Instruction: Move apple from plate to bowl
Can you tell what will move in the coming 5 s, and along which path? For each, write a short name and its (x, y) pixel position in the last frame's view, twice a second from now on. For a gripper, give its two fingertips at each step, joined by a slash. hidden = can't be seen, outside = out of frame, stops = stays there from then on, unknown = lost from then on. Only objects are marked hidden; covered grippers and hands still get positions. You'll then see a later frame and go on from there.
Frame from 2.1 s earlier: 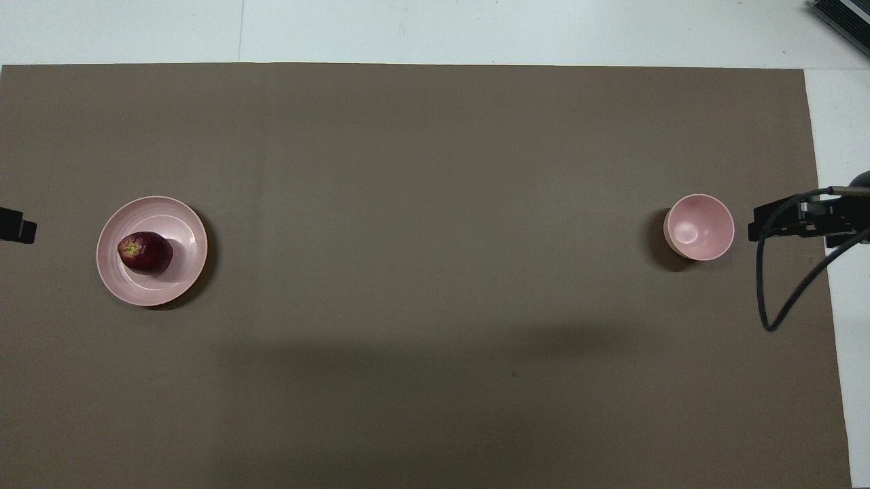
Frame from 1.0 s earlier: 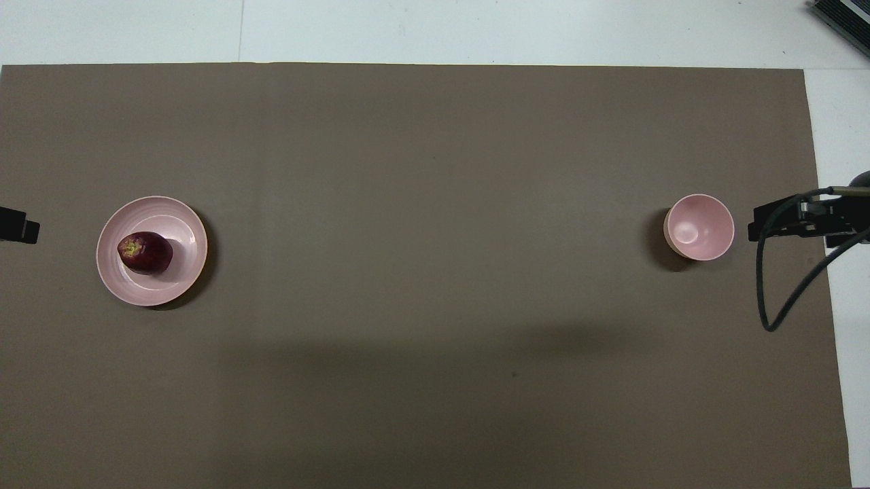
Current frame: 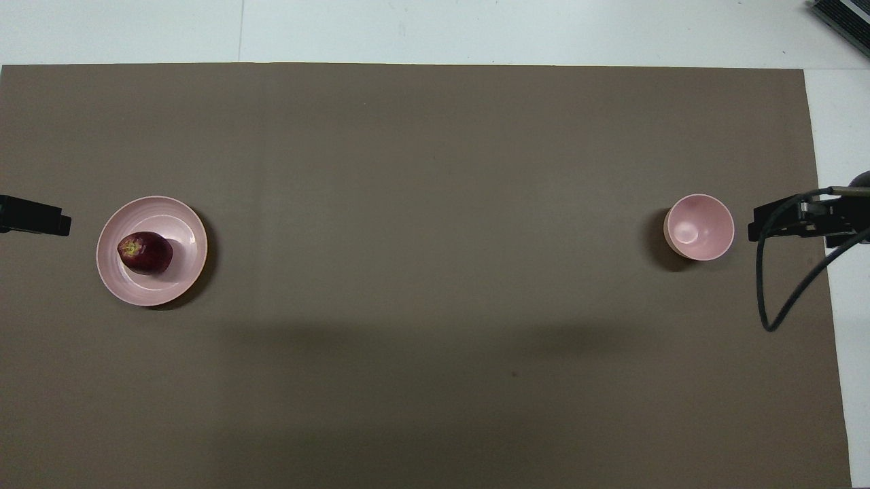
dark red apple: (145, 253) (145, 253) (145, 253) (145, 253) (145, 253) (145, 253) (146, 252) (148, 251) (170, 249) (249, 248) (313, 253)
robot's left gripper: (63, 230)/outside (98, 237)/(29, 228) (111, 245)/(51, 234) (132, 242)/(77, 232) (154, 240)/(102, 231) (159, 244)/(109, 236) (167, 248)/(125, 243) (166, 247)/(128, 242) (184, 243)/(146, 239) (265, 236)/(235, 238) (330, 240)/(302, 247)
robot's right gripper: (830, 238)/(755, 232) (827, 238)/(752, 232) (740, 266)/(675, 242) (664, 295)/(611, 250) (587, 290)/(548, 236) (496, 271)/(474, 212) (458, 269)/(446, 205) (460, 277)/(448, 214) (456, 279)/(444, 216) (455, 275)/(444, 212) (445, 279)/(436, 217)

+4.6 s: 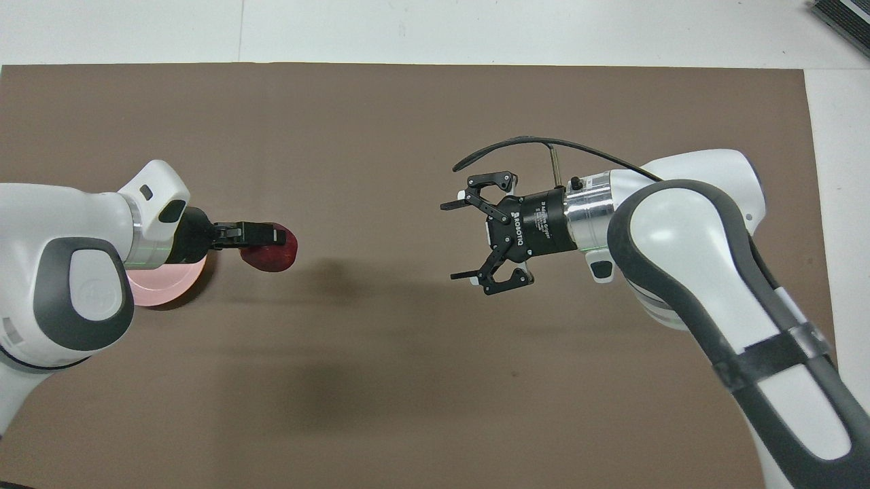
dark red apple: (269, 247) (327, 255) (370, 261) (393, 264) (402, 264) (404, 263) (404, 261) (407, 257) (440, 245) (490, 230) (552, 216)
robot's left gripper: (282, 236)/(252, 240) (341, 241)/(314, 248) (380, 251)/(353, 260) (404, 247)/(375, 257) (414, 247)/(385, 258) (413, 244)/(384, 256) (413, 244)/(384, 256) (411, 242)/(370, 253) (353, 232)/(309, 239) (258, 219)/(204, 214) (207, 205)/(144, 195)
robot's right gripper: (453, 274)/(443, 212) (443, 280)/(434, 218) (434, 283)/(427, 225) (422, 288)/(414, 230) (403, 291)/(397, 233) (396, 288)/(391, 239) (396, 288)/(391, 239) (401, 283)/(396, 234) (435, 271)/(426, 223) (500, 247)/(479, 206) (573, 222)/(545, 190)

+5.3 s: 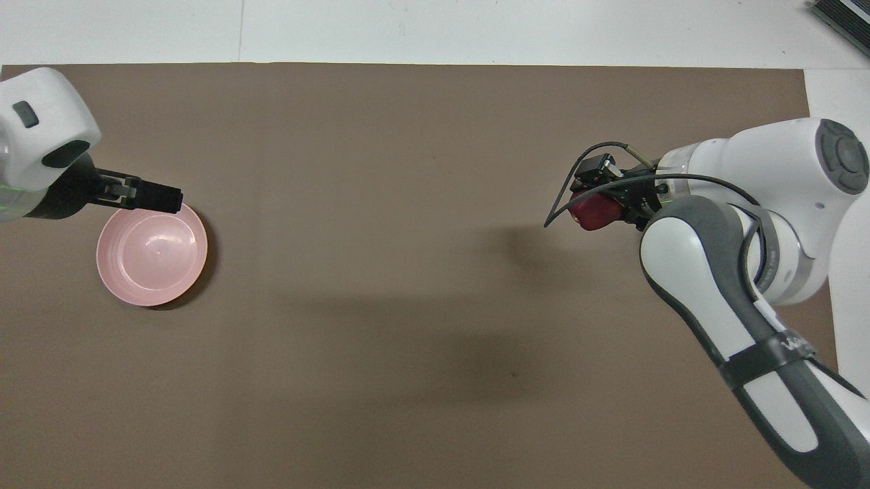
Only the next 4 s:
dark red apple: (597, 206) (691, 201) (712, 219) (695, 228) stops
robot's left gripper: (157, 206)/(84, 192) (96, 215)/(18, 203) (58, 219)/outside (50, 221)/outside (46, 229)/outside stops
robot's right gripper: (624, 208)/(589, 185) (710, 195)/(668, 181) (734, 212)/(693, 200) (725, 222)/(683, 209) (754, 215)/(701, 204) (782, 224)/(720, 213) (839, 257)/(764, 243) (847, 247)/(771, 238) (844, 235)/(766, 229)

